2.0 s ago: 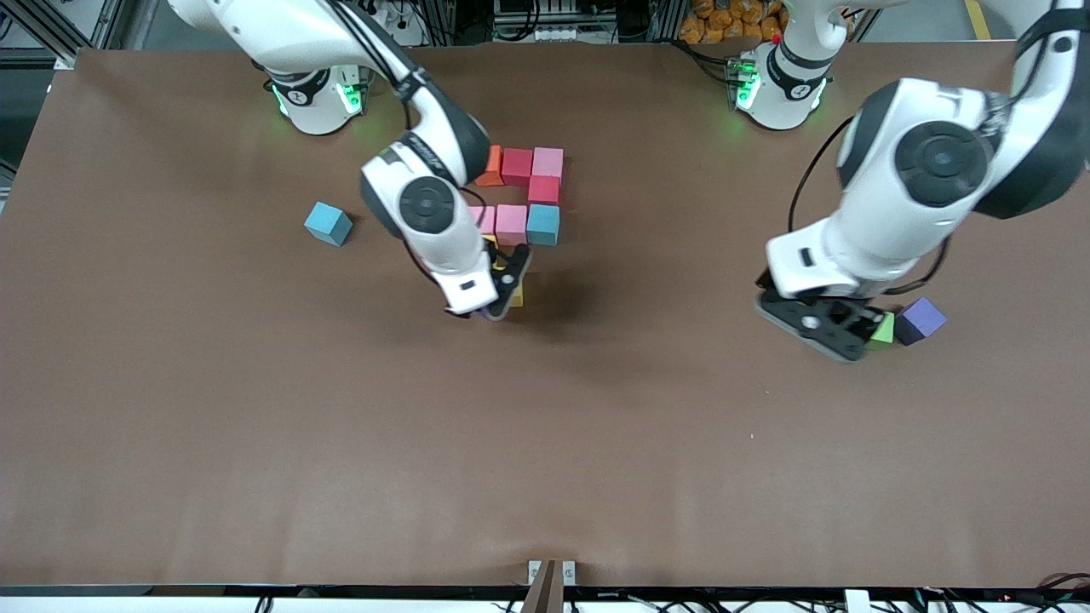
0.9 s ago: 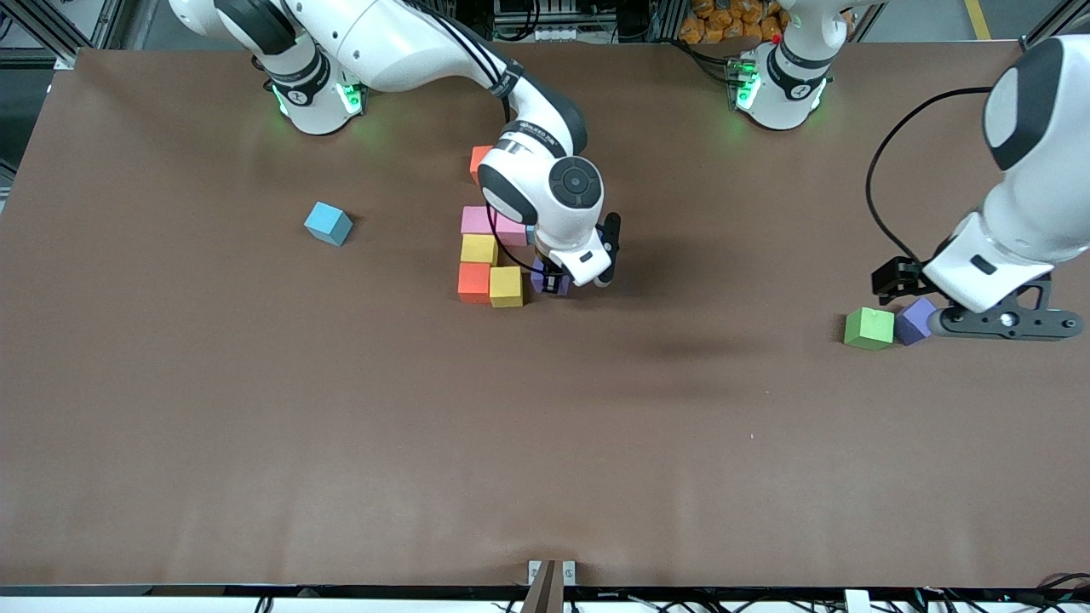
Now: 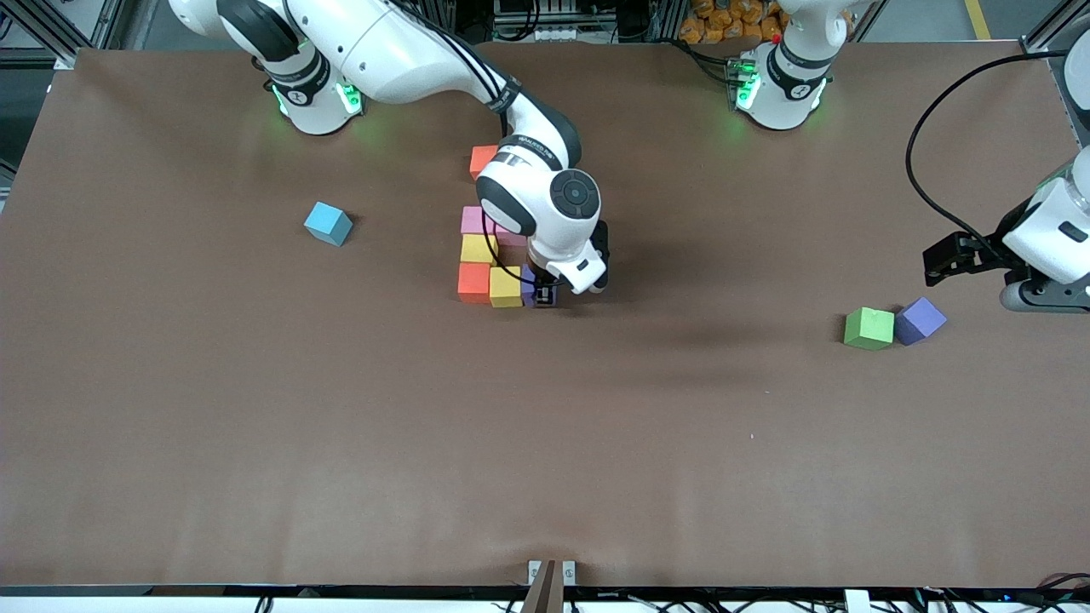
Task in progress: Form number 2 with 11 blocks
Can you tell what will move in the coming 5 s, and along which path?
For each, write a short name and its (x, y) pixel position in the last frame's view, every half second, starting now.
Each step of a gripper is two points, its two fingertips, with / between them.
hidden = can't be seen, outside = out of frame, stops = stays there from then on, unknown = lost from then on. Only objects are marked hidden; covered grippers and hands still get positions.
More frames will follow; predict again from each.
robot's right gripper: (538, 297)/(539, 271) (541, 295)/(541, 270) (540, 295)/(541, 270) (536, 298)/(537, 273) (536, 299)/(537, 274) (536, 302)/(538, 271) (534, 308)/(536, 267) (532, 308)/(535, 267) (526, 296)/(529, 253) (458, 321)/(475, 274) (303, 334)/(343, 287)

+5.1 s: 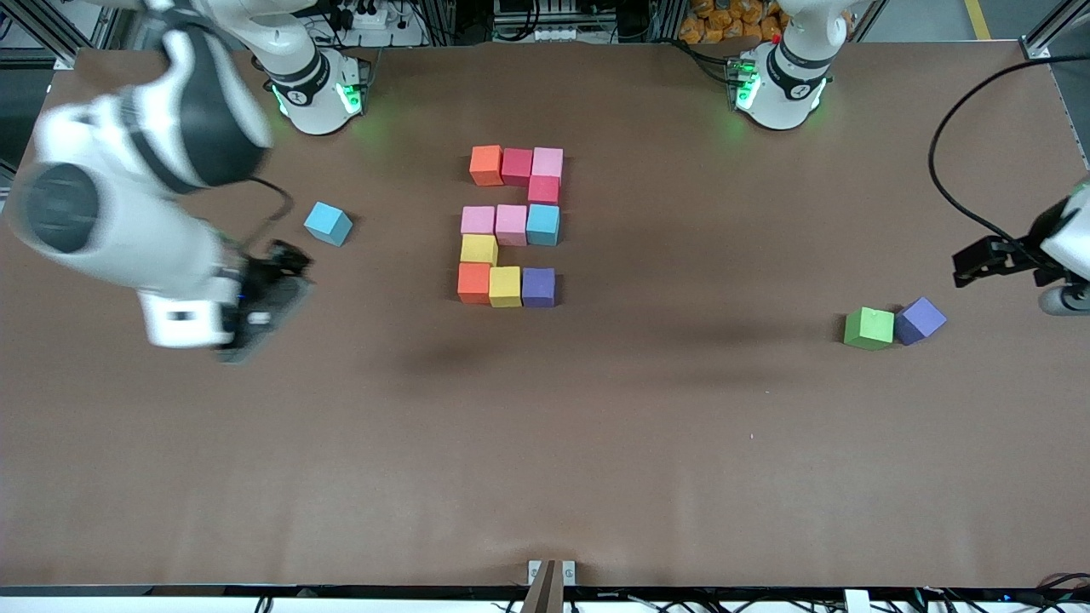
robot's left gripper: (958, 282)/(1032, 280) (960, 294)/(1023, 292) (895, 302)/(949, 303) (863, 308)/(911, 311) (862, 318)/(909, 323) (856, 325)/(902, 331) (851, 324)/(895, 331) (856, 327)/(885, 332) (857, 328)/(886, 333) (857, 328)/(886, 333) (876, 333)/(926, 340)
robot's right gripper: (266, 328)/(310, 283) (121, 296)/(180, 264) (111, 281)/(171, 266) (139, 277)/(195, 267) stops

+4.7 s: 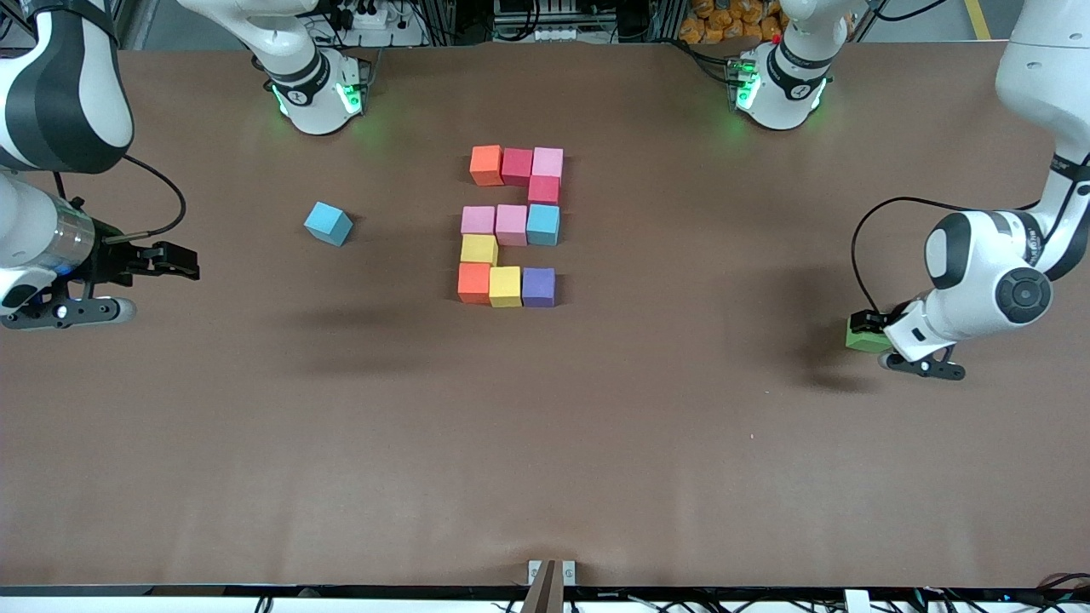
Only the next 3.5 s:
robot's left gripper: (857, 330)/(893, 336) (907, 320)/(964, 328) (967, 275)/(1045, 282) (979, 225)/(1061, 233) (933, 212)/(1010, 222) (921, 214)/(996, 225) stops
robot's right gripper: (134, 280)/(195, 274) (133, 280)/(194, 274) (132, 280)/(193, 274) (132, 280)/(193, 274) (134, 280)/(195, 274) (125, 270)/(188, 265) (94, 216)/(160, 211) (86, 203)/(154, 197)

